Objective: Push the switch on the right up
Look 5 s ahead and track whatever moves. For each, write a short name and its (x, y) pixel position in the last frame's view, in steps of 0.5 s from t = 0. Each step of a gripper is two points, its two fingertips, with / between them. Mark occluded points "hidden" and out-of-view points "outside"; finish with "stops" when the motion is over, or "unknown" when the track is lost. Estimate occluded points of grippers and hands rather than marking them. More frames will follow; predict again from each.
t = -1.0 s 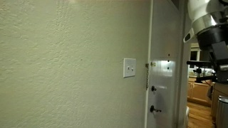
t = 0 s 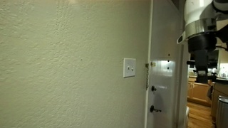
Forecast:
gripper: (204, 83)/(203, 84) (183, 89)/(175, 91) (178, 90)/(168, 92) (174, 89)/(165, 91) (158, 85)/(148, 86) (147, 79)/(138, 79) (142, 74)/(133, 75) (136, 72)/(132, 72) (133, 72)/(133, 72) (134, 70)/(133, 70) (141, 65)/(141, 65)

